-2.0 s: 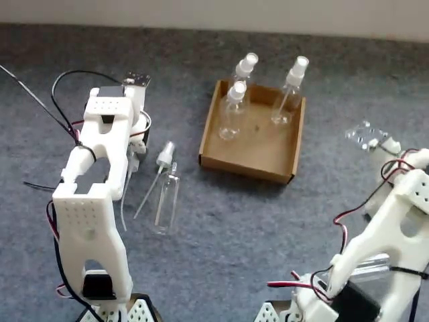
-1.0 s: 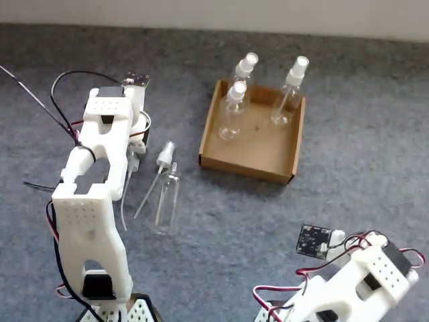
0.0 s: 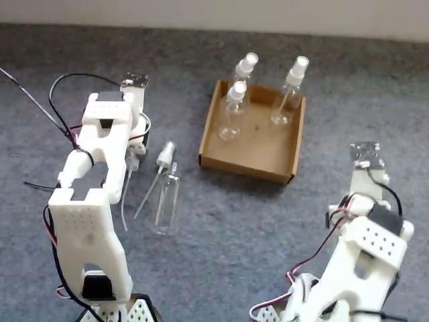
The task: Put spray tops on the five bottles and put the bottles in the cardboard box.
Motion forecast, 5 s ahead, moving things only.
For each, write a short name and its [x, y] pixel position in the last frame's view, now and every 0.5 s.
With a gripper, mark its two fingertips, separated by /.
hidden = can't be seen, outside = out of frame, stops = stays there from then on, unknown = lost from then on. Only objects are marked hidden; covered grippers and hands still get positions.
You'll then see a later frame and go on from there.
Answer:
right gripper: [340, 221]/[362, 221] [348, 195]/[372, 198] [345, 206]/[372, 208] [353, 194]/[378, 200] [350, 197]/[376, 202] [350, 205]/[376, 209] [349, 207]/[376, 211] [348, 206]/[375, 208] [346, 204]/[374, 206] [345, 200]/[370, 202] [343, 195]/[365, 195]

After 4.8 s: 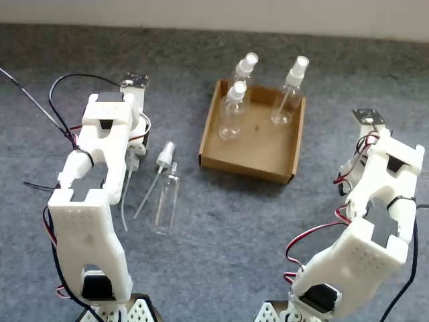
clear plastic bottle: hidden hidden hidden [262, 164] [232, 173] [204, 183] [206, 186] stops
white spray top with tube: [130, 180] [130, 180] [129, 179] [103, 147] [111, 113] [144, 93] [180, 104] [196, 117] [183, 109] [185, 106] [189, 106]
left gripper: [127, 156]/[142, 158] [127, 156]/[142, 158] [127, 155]/[141, 157] [95, 115]/[116, 116] [98, 76]/[126, 79] [130, 53]/[162, 59] [169, 63]/[199, 70] [189, 77]/[215, 85] [175, 69]/[202, 77] [178, 66]/[205, 74] [184, 66]/[211, 75]
right gripper: [343, 195]/[366, 195] [343, 195]/[363, 195] [351, 169]/[373, 170] [282, 160]/[307, 150] [213, 174]/[239, 156] [176, 180]/[204, 158] [178, 182]/[205, 160] stops

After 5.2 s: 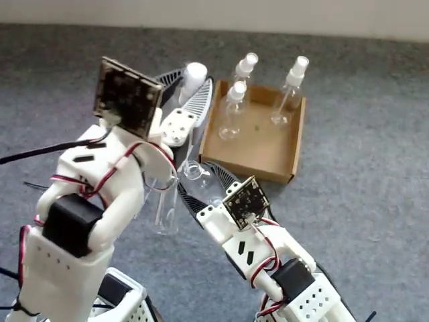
clear plastic bottle: [206, 187] [217, 180] [219, 184] [221, 182] [223, 180] [225, 180] [232, 176] [264, 150] [284, 117] [281, 115] [279, 122]
white spray top with tube: [190, 109] [202, 146] [208, 162] [214, 163] [215, 162] [216, 162] [225, 156] [266, 127] [290, 93] [287, 91] [285, 100]
left gripper: [185, 69]/[212, 78] [198, 121]/[220, 127] [203, 141]/[223, 148] [194, 126]/[228, 145] [188, 121]/[222, 139] [189, 119]/[221, 137] [181, 116]/[214, 134] [136, 119]/[172, 129] [107, 138]/[143, 142] [105, 148]/[139, 152] [105, 149]/[140, 153]
right gripper: [179, 184]/[205, 162] [191, 184]/[217, 158] [194, 188]/[221, 162] [198, 183]/[225, 157] [198, 181]/[226, 155] [199, 182]/[227, 155] [209, 176]/[237, 151] [244, 139]/[279, 131] [264, 100]/[302, 102] [264, 96]/[298, 96] [265, 103]/[296, 102]

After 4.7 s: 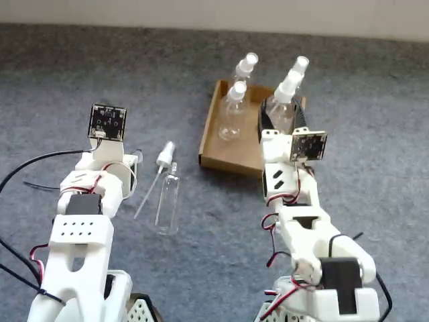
clear plastic bottle: [279, 121] [280, 124] [281, 123] [280, 124] [280, 124] [284, 124] [285, 126] [285, 128] [284, 130] [278, 130] [278, 130]
white spray top with tube: [285, 97] [286, 102] [288, 101] [287, 102] [287, 102] [293, 101] [296, 104] [298, 106] [297, 109] [286, 111] [286, 111]
right gripper: [263, 101]/[296, 100] [265, 105]/[297, 103] [267, 104]/[298, 104] [264, 106]/[297, 106] [265, 107]/[297, 107] [271, 107]/[302, 107] [272, 107]/[307, 108] [272, 109]/[311, 110] [273, 107]/[316, 109] [276, 95]/[322, 95] [276, 80]/[324, 82]

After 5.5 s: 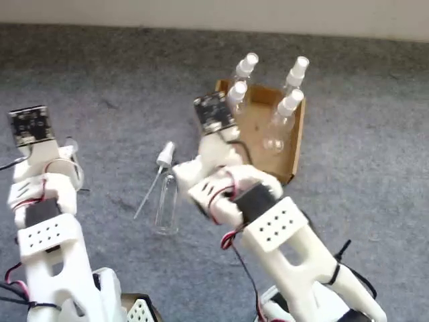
clear plastic bottle: [167, 201] hidden hidden hidden [282, 185] [346, 185] [347, 196] [355, 201] [362, 206] hidden hidden
white spray top with tube: [156, 174] [156, 174] [155, 174] [153, 174] [151, 174] [151, 174] [150, 177] [146, 185] [143, 193] [143, 197] [143, 199]
left gripper: [37, 146]/[72, 141] [20, 153]/[53, 147] [16, 154]/[50, 149] [38, 153]/[72, 150] [78, 147]/[110, 150] [126, 145]/[152, 153] [143, 154]/[166, 161] [142, 161]/[162, 167] [142, 168]/[159, 173] [142, 173]/[157, 178] [141, 176]/[157, 180]
right gripper: [184, 168]/[219, 149] [161, 196]/[192, 187] [158, 204]/[182, 199] [200, 202]/[223, 190] [274, 196]/[297, 184] [337, 197]/[359, 193] [339, 211]/[361, 205] [345, 218]/[367, 213] [351, 226]/[374, 220] [354, 221]/[377, 218] [353, 197]/[378, 201]

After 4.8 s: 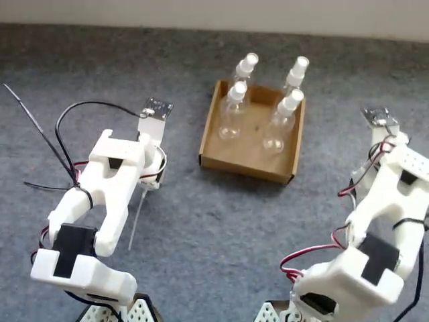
clear plastic bottle: hidden hidden hidden hidden hidden hidden [231, 192] [202, 199] [174, 207] stops
white spray top with tube: [143, 199] [143, 199] [143, 198] [143, 197] [139, 182] [134, 157] [132, 135] [137, 115] [143, 96] [138, 123] [143, 134]
left gripper: [141, 176]/[157, 180] [141, 176]/[157, 180] [141, 175]/[157, 179] [141, 174]/[157, 178] [137, 158]/[154, 162] [129, 133]/[149, 136] [126, 110]/[149, 113] [128, 90]/[155, 95] [130, 71]/[161, 76] [123, 100]/[154, 103] [128, 113]/[161, 115]
right gripper: [353, 192]/[377, 195] [354, 206]/[380, 210] [363, 187]/[387, 192] [372, 168]/[395, 174] [336, 171]/[358, 171] [269, 189]/[292, 176] [215, 201]/[239, 181] [183, 207]/[205, 183] [150, 213]/[171, 184] stops

